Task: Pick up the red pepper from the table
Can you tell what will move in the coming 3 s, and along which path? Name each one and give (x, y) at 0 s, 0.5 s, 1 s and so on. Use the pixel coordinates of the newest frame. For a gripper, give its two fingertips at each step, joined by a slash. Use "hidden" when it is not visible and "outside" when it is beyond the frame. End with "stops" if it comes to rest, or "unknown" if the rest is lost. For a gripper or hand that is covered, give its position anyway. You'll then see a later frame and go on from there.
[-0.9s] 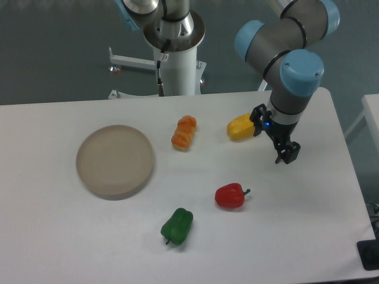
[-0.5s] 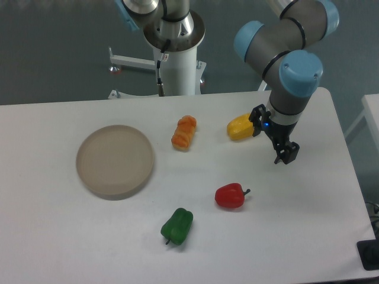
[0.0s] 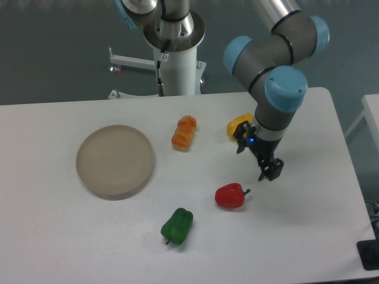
red pepper: (231, 196) (231, 196) (231, 196) (231, 196) (232, 194) (248, 176) (267, 159)
gripper: (265, 174)/(245, 149) (245, 199)/(225, 174) (244, 209)/(227, 183) (238, 210)/(225, 183) (235, 205)/(228, 190) (248, 185)/(240, 175) (275, 163)/(267, 153)

